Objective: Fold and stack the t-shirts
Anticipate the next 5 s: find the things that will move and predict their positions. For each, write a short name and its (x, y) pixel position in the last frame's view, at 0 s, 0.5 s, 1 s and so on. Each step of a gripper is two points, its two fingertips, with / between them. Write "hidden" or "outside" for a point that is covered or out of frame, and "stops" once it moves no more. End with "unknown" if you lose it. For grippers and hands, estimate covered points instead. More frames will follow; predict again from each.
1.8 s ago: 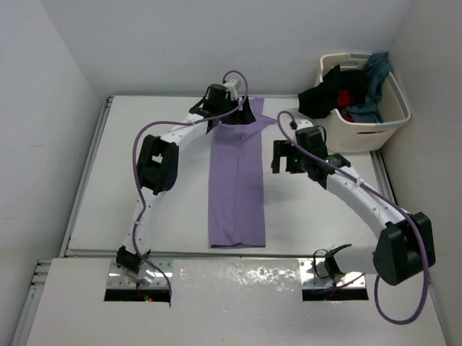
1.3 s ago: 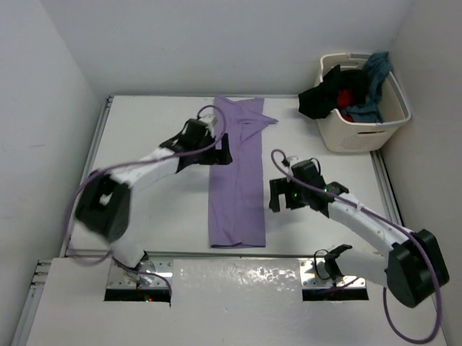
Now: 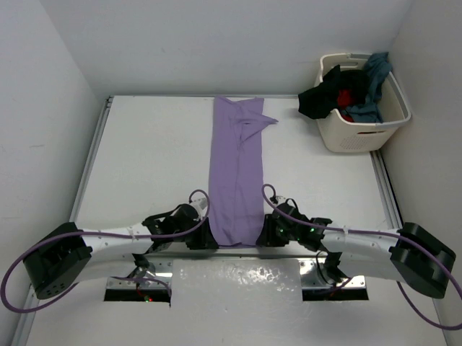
purple t-shirt: (238, 173) (238, 170) (238, 156) (238, 147) (238, 145) (238, 144) (238, 144) (239, 144) (240, 154) (242, 191) (243, 197)
robot's left gripper: (215, 247)/(218, 247) (221, 229)/(222, 229) (219, 190)/(220, 190) (219, 155)/(220, 155) (224, 147)/(225, 147) (217, 141)/(234, 141) (201, 163)/(223, 160) (212, 184)/(221, 182) (218, 194)/(219, 194) (213, 241)/(218, 241) (204, 200)/(228, 198)
robot's right gripper: (257, 243)/(262, 243) (263, 235)/(263, 235) (265, 188)/(265, 188) (263, 157)/(263, 157) (261, 152)/(261, 152) (252, 147)/(268, 147) (251, 169)/(268, 168) (256, 187)/(267, 188) (262, 197)/(262, 197) (270, 245)/(271, 245) (277, 204)/(297, 204)

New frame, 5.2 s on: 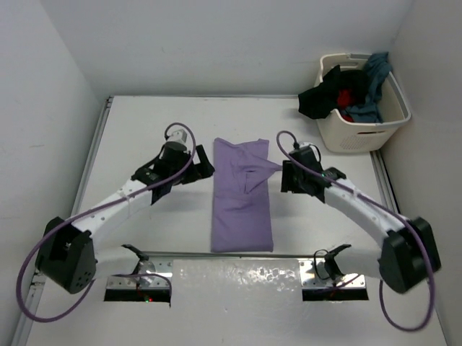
robot's left gripper: (192, 176)/(216, 170) (191, 165)/(214, 162) (191, 167)/(214, 164) (194, 169)/(217, 167) (196, 171)/(219, 169) (199, 172)/(221, 170) (199, 172)/(222, 170) (200, 173)/(222, 170) (203, 178)/(225, 177) (201, 236)/(221, 236) (208, 244)/(221, 244)
robot's right gripper: (284, 186)/(300, 186) (273, 172)/(286, 165) (275, 165)/(276, 164) (257, 163)/(259, 163) (247, 163)/(259, 163) (240, 151)/(258, 149) (245, 155)/(253, 154) (246, 155)/(251, 155) (242, 146)/(261, 141) (267, 238)/(288, 232) (262, 250)/(275, 248)

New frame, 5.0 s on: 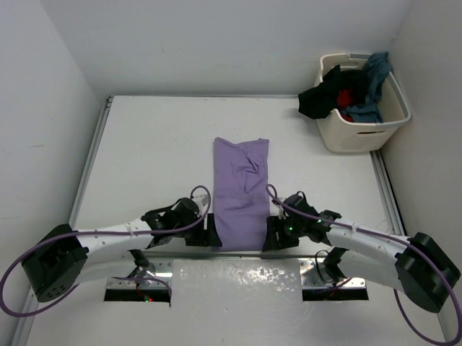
purple t-shirt: (242, 198) (242, 198) (242, 192) (242, 177) (243, 169) (242, 167) (242, 165) stops
robot's left gripper: (209, 245)/(221, 245) (214, 247)/(215, 247) (223, 233)/(224, 234) (221, 193)/(222, 193) (220, 156)/(221, 156) (222, 142)/(223, 142) (223, 136)/(224, 136) (215, 135)/(227, 132) (214, 132)/(234, 128) (224, 177)/(242, 172) (222, 169)/(240, 164)
robot's right gripper: (263, 250)/(274, 248) (265, 250)/(270, 249) (265, 237)/(266, 236) (267, 194)/(267, 194) (271, 163)/(272, 163) (271, 150)/(271, 150) (267, 142)/(267, 142) (262, 135)/(276, 136) (255, 139)/(276, 139) (248, 155)/(267, 157) (247, 150)/(265, 152)

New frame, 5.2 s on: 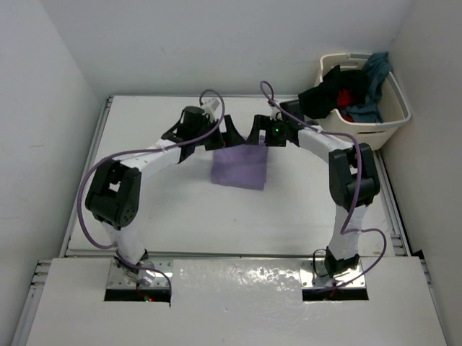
purple t-shirt: (240, 162) (240, 162) (240, 160) (240, 160) (236, 158) (213, 147) (189, 135) (163, 124) (145, 122) (135, 120) (133, 120)
robot's left gripper: (226, 145)/(245, 142) (225, 145)/(242, 140) (222, 143)/(238, 138) (209, 131)/(228, 128) (208, 162)/(222, 159) (217, 160)/(218, 160) (192, 128)/(193, 129) (144, 123)/(145, 123) (124, 123)/(126, 122) (113, 121)/(114, 121) (100, 123)/(121, 117)
robot's right gripper: (247, 143)/(265, 144) (246, 138)/(265, 141) (246, 137)/(263, 141) (258, 137)/(278, 138) (264, 155)/(285, 156) (267, 160)/(288, 159) (271, 164)/(294, 161) (272, 158)/(295, 155) stops

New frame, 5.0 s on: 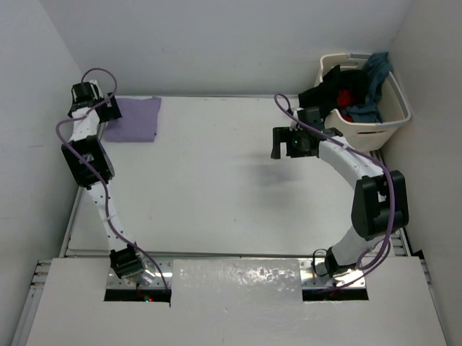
black t-shirt: (331, 92) (331, 92) (331, 92) (329, 93) (332, 83) (301, 77) (241, 130) (249, 182) (249, 182) (249, 181) (247, 178)
robot's left gripper: (97, 122)/(119, 116) (92, 79)/(119, 68) (145, 136)/(165, 126) (141, 127)/(162, 118) (142, 127)/(163, 118) (144, 127)/(164, 118) (133, 141)/(153, 127) (156, 188)/(174, 173) (169, 214)/(185, 200) (177, 205)/(178, 204) (171, 177)/(172, 176)
robot's right gripper: (273, 156)/(296, 154) (279, 145)/(304, 142) (310, 84)/(338, 90) (330, 78)/(351, 88) (346, 72)/(346, 73) (283, 24)/(284, 24) (272, 107)/(284, 105) (291, 169)/(315, 168) (292, 204)/(317, 202) (286, 195)/(309, 190) (304, 176)/(305, 176)

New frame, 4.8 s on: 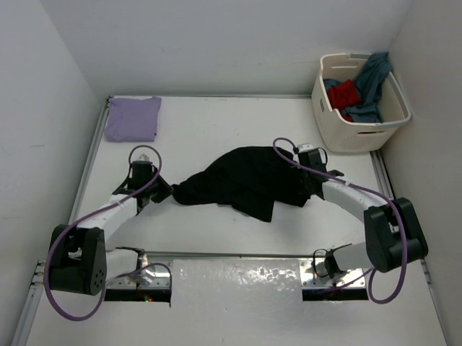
black t-shirt: (249, 180) (241, 171) (233, 163) (238, 169) (256, 192) (256, 192) (258, 188) (262, 175) stops
robot's left gripper: (174, 191)/(175, 190) (146, 130)/(147, 129) (48, 103)/(49, 102) (94, 112)/(95, 111) (135, 184)/(154, 165) (142, 174)/(161, 155) (144, 180)/(163, 161) (146, 188)/(165, 170) (142, 214)/(156, 192) (155, 204)/(160, 185) (159, 198)/(159, 196)
robot's right gripper: (301, 186)/(302, 186) (328, 128)/(328, 128) (413, 104)/(414, 104) (385, 85)/(386, 85) (306, 120)/(331, 112) (268, 185)/(293, 176) (264, 214)/(288, 208) (287, 177)/(310, 176) (278, 191)/(302, 182) (285, 201)/(309, 192) (281, 216)/(303, 203)

